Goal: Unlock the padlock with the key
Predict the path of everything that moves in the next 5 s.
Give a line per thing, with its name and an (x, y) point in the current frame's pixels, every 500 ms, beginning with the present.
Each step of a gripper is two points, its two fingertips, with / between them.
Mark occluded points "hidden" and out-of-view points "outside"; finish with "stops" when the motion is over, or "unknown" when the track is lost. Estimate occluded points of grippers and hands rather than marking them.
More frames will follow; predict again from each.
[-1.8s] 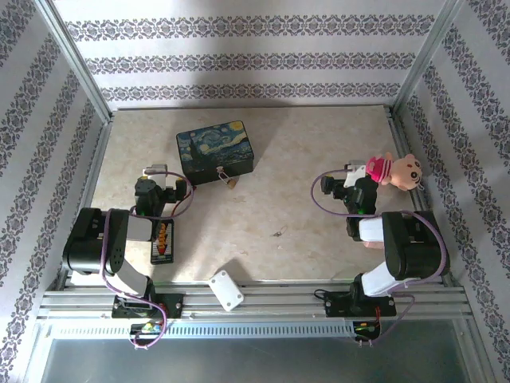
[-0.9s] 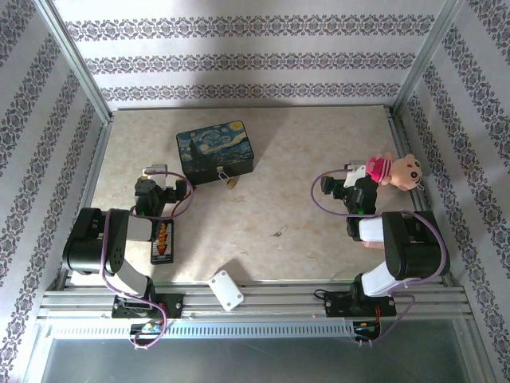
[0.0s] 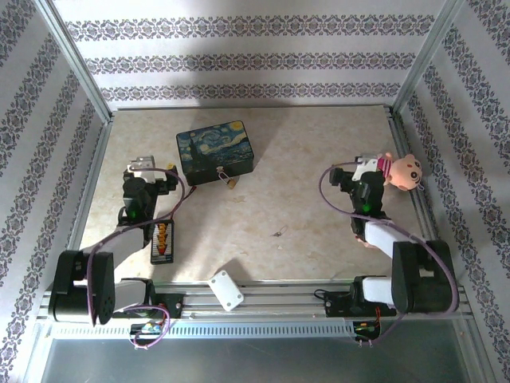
small metal key: (279, 232) (279, 232) (279, 232) hidden hidden hidden hidden (275, 217) (276, 207) (277, 201) (277, 200)
robot's left gripper: (140, 167)/(169, 165) (170, 167)/(196, 167) (194, 178)/(218, 177) (197, 180)/(220, 179) (197, 180)/(220, 179) (197, 180)/(220, 178) (198, 178)/(220, 176) (202, 178)/(224, 178) (229, 186)/(246, 188) (258, 198)/(266, 199) (266, 198)/(273, 200)
robot's right gripper: (338, 165)/(367, 168) (323, 176)/(353, 177) (296, 210)/(319, 208) (276, 232)/(292, 229) (275, 234)/(283, 232) (275, 234)/(278, 233) (277, 231)/(277, 231) (280, 216)/(280, 216) (284, 207)/(284, 207) (280, 201)/(280, 201) (281, 201)/(281, 201)

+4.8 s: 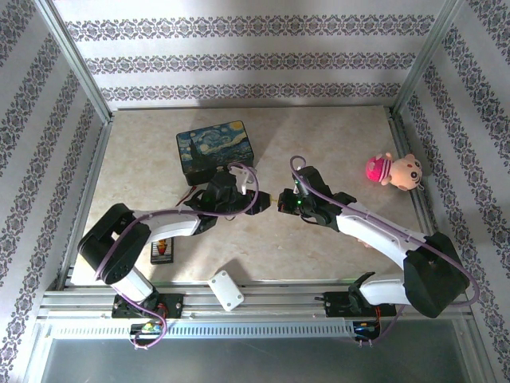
small metal key: (277, 200) (277, 200) (277, 200) (276, 200) (273, 202) (271, 210) (271, 209) (272, 204) (273, 201) (274, 197) (274, 194)
robot's left gripper: (265, 197)/(271, 199) (268, 197)/(275, 199) (272, 196)/(276, 196) (275, 195)/(275, 195) (273, 191)/(273, 191) (270, 205)/(270, 205) (270, 205)/(270, 205) (272, 202)/(272, 202) (272, 199)/(272, 199) (271, 186)/(273, 203) (252, 148)/(265, 153)
robot's right gripper: (280, 201)/(280, 201) (281, 201)/(281, 201) (280, 201)/(280, 201) (279, 200)/(280, 200) (276, 198)/(284, 196) (288, 208)/(293, 203) (277, 209)/(280, 205) (273, 208)/(276, 205) (273, 208)/(275, 206) (274, 207)/(274, 207) (278, 192)/(278, 192)

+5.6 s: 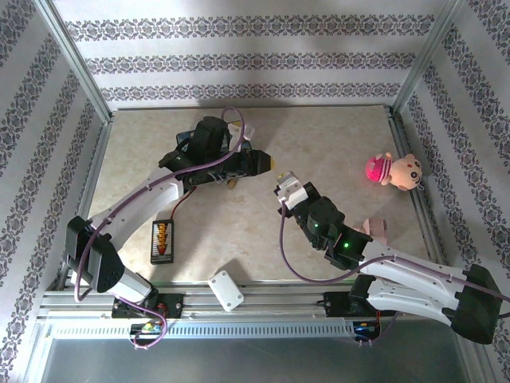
robot's left gripper: (265, 168)/(273, 166) (271, 172)/(276, 171) (273, 174)/(276, 173) (275, 172)/(275, 172) (262, 163)/(262, 163) (256, 177)/(256, 177) (257, 179)/(257, 179) (257, 178)/(257, 179) (256, 174)/(256, 176) (246, 161)/(248, 166) (251, 161)/(251, 166)
robot's right gripper: (281, 176)/(281, 176) (278, 179)/(278, 179) (277, 179)/(277, 179) (278, 177)/(278, 177) (279, 179)/(296, 168) (274, 177)/(279, 172) (262, 181)/(264, 176) (257, 182)/(259, 179) (257, 180)/(257, 180) (261, 174)/(261, 174) (261, 173)/(261, 173)

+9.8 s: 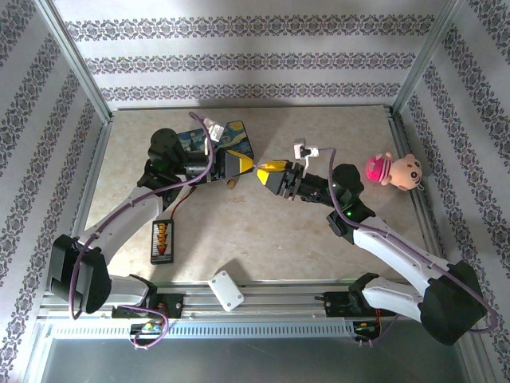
small metal key: (257, 167) (256, 169) (255, 172) (253, 174) (250, 175) (248, 177) stops
robot's left gripper: (252, 163)/(252, 163) (252, 163)/(252, 163) (250, 166)/(250, 166) (246, 170)/(246, 170) (244, 174)/(244, 174) stops
robot's right gripper: (259, 171)/(261, 167) (261, 169)/(262, 166) (261, 172)/(263, 167) (261, 179)/(261, 171) (253, 182)/(254, 175) (249, 181)/(250, 175) (249, 180)/(250, 175) (252, 180)/(253, 176) (250, 183)/(251, 177) (250, 181)/(250, 179) (252, 182)/(252, 182)

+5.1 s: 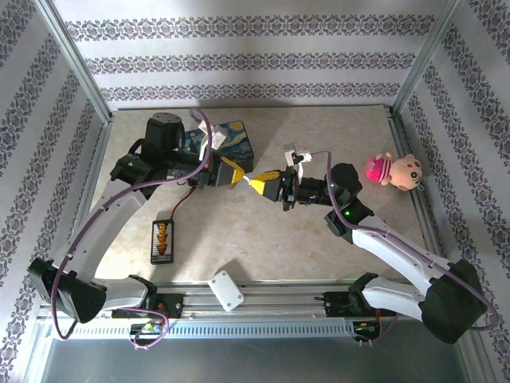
small metal key: (248, 180) (254, 181) (272, 183) (287, 186) (295, 188) (296, 189) (296, 191) (295, 191) (294, 189) stops
robot's left gripper: (243, 174)/(243, 174) (229, 152)/(245, 164) (207, 171)/(237, 170) (210, 183)/(237, 178) (218, 175)/(239, 171) (218, 182)/(232, 179) (221, 184)/(231, 181) (217, 186)/(229, 183) (221, 185)/(228, 183) (224, 186)/(231, 184) (231, 191)/(239, 189)
robot's right gripper: (253, 182)/(253, 182) (256, 181)/(256, 181) (280, 182)/(280, 182) (289, 188)/(289, 188) (298, 191)/(298, 191) (298, 192)/(298, 192) (298, 193)/(298, 193) (297, 193)/(297, 193) (296, 192)/(296, 192) (295, 192)/(295, 192) (293, 195)/(293, 195)

